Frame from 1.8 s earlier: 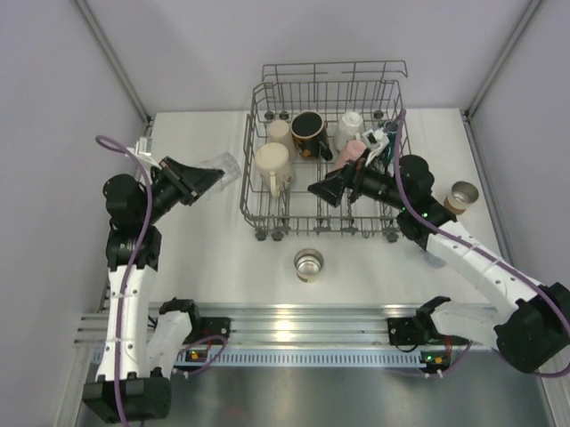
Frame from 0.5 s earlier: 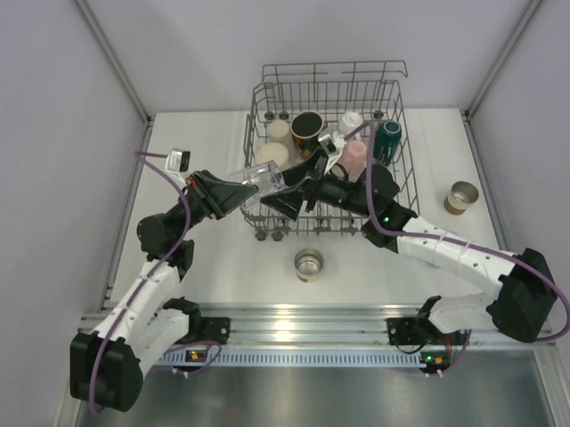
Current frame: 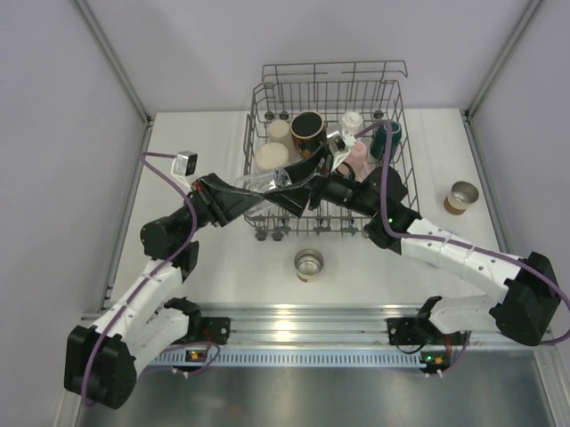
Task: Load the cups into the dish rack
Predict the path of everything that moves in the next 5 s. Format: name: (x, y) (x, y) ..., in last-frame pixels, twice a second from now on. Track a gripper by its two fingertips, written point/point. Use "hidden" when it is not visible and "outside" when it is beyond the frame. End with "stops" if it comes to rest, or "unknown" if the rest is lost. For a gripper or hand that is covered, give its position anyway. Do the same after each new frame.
clear glass cup: (264, 189) (265, 194) (294, 184) (309, 164) (321, 168) (323, 174) (324, 177) stops
robot's left gripper: (263, 194)/(262, 194) (269, 192)/(261, 200) (265, 192)/(265, 200) (250, 194)/(264, 193) (232, 198)/(253, 196) (231, 200)/(253, 197) (230, 196)/(252, 194) (230, 196)/(252, 194) (231, 197)/(252, 196) (233, 201)/(254, 201) (235, 204)/(255, 204)
robot's right gripper: (264, 193)/(272, 173) (268, 193)/(275, 179) (290, 181)/(304, 169) (305, 160)/(325, 150) (312, 160)/(331, 151) (312, 166)/(330, 156) (310, 173)/(326, 162) (310, 177)/(327, 166) (315, 166)/(338, 154) (374, 134)/(404, 135) (440, 171)/(454, 192)

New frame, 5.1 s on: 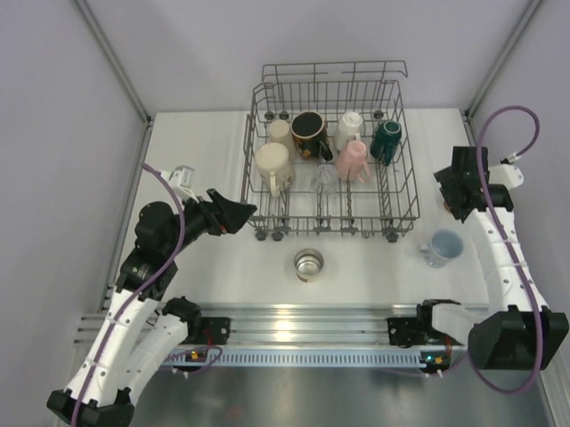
pale blue mug: (442, 248) (442, 248) (442, 248) (445, 241) (456, 217) (457, 174) (384, 135) (325, 139) (317, 141) (312, 143) (312, 144)
robot's left gripper: (234, 206)/(255, 206) (231, 208)/(252, 209) (228, 209)/(249, 209) (227, 208)/(248, 208) (227, 208)/(248, 208) (238, 200)/(256, 200) (260, 180)/(270, 183) (282, 172)/(289, 174) (307, 170)/(314, 175) (313, 168)/(319, 170) (314, 167)/(315, 167)
robot's right gripper: (446, 180)/(458, 203) (441, 214)/(451, 234) (438, 236)/(439, 238) (439, 230)/(440, 232) (455, 204)/(456, 207) (464, 158)/(466, 160) (364, 130)/(365, 130) (320, 138)/(320, 137) (315, 137)/(315, 137) (309, 139)/(309, 139) (310, 140)/(309, 140)

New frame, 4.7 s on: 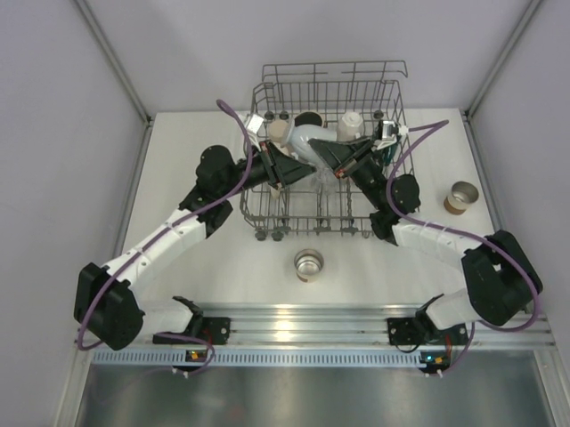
pale blue mug: (313, 142) (312, 146) (305, 155) (293, 169) (290, 183) (308, 190) (319, 190) stops
robot's left gripper: (314, 167)/(316, 168) (315, 170)/(316, 170) (305, 176)/(308, 176) (287, 189)/(290, 190) (278, 199)/(281, 201) (296, 208)/(299, 210) (307, 207)/(309, 209) (306, 206)/(309, 208) (307, 206)/(309, 209) (304, 207)/(307, 210) (300, 209)/(302, 212)
robot's right gripper: (309, 139)/(309, 139) (308, 150)/(306, 149) (319, 170)/(318, 171) (333, 178)/(336, 171) (344, 189)/(360, 181) (359, 185)/(384, 177) (365, 186)/(394, 180) (368, 185)/(397, 179) stops

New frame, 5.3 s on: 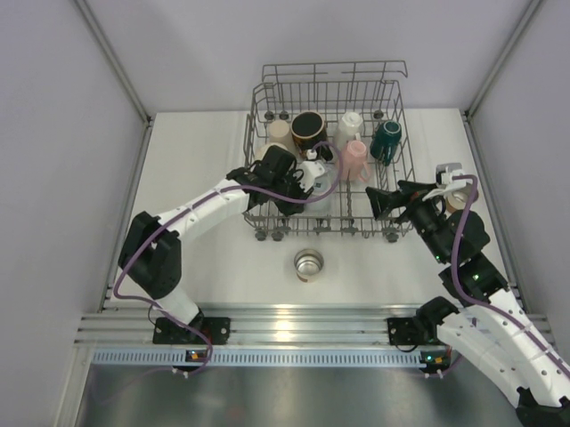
cream metal cup with brown band: (308, 265) (308, 265) (308, 265) (308, 265) (308, 265) (308, 265) hidden (319, 269) (331, 250) (335, 215) (332, 194)
robot's left gripper: (300, 208)/(302, 211) (301, 207)/(305, 212) (295, 200)/(303, 211) (285, 183)/(298, 194) (272, 184)/(287, 193) (291, 245)/(302, 257) (315, 272)/(322, 284) (322, 276)/(322, 276) (334, 258)/(334, 258) (327, 206)/(327, 206) (314, 190)/(314, 190)
robot's right gripper: (369, 186)/(398, 180) (369, 186)/(399, 180) (369, 186)/(399, 180) (369, 186)/(399, 181) (365, 178)/(395, 178) (365, 170)/(396, 169) (368, 171)/(400, 171) (375, 166)/(408, 166) (369, 171)/(400, 166) (350, 191)/(370, 171) (343, 202)/(354, 176)

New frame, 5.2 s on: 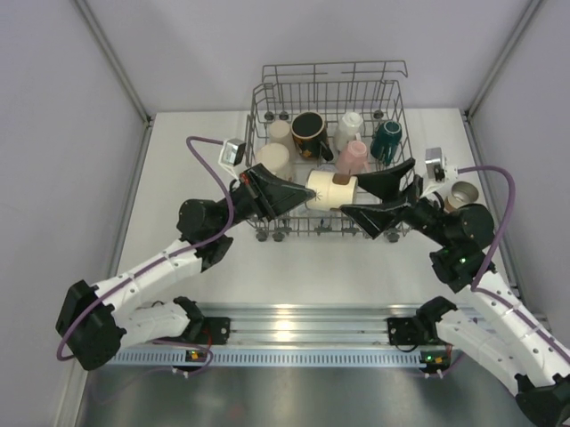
cream metal cup with brown band: (331, 190) (331, 187) (330, 184) (334, 166) (347, 124) (362, 95) hidden hidden (347, 108) stops
robot's left gripper: (314, 191)/(314, 191) (313, 191)/(313, 191) (314, 187)/(314, 191) (299, 176)/(312, 192) (254, 186)/(281, 197) (244, 199)/(273, 209) (243, 199)/(272, 209) (245, 200)/(275, 211) (245, 200)/(274, 210) (243, 197)/(272, 208) (239, 192)/(269, 203)
robot's right gripper: (341, 204)/(350, 177) (341, 202)/(344, 181) (339, 191)/(343, 175) (339, 180)/(350, 171) (335, 118)/(358, 114) (357, 91)/(379, 89) (350, 95)/(370, 91) (344, 101)/(362, 96) (341, 105)/(359, 100) stops

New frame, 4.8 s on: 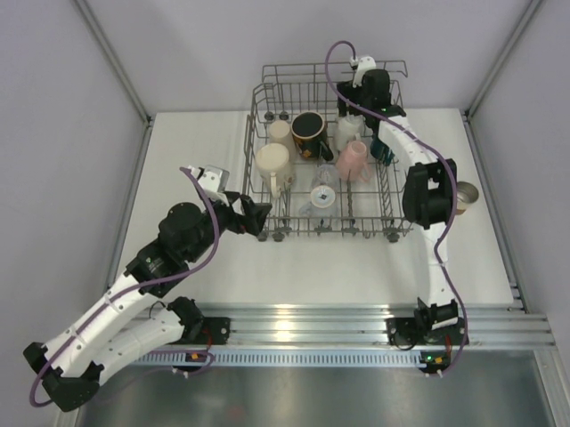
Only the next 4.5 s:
cream metal cup with brown band: (461, 197) (461, 197) (461, 197) (461, 197) (461, 197) (461, 197) (461, 197) (462, 196) (457, 178) (445, 141)
robot's left gripper: (240, 194)/(270, 204) (239, 192)/(269, 203) (238, 191)/(268, 200) (242, 197)/(270, 206) (247, 198)/(275, 206) (254, 198)/(281, 206) (258, 197)/(286, 205) stops
robot's right gripper: (338, 106)/(360, 100) (338, 105)/(360, 99) (377, 75)/(404, 80) (465, 139)/(480, 162) (478, 181)/(485, 199) (466, 187)/(470, 195) (460, 174)/(464, 182) (455, 179)/(459, 186) (454, 180)/(454, 180) (456, 133)/(456, 133)

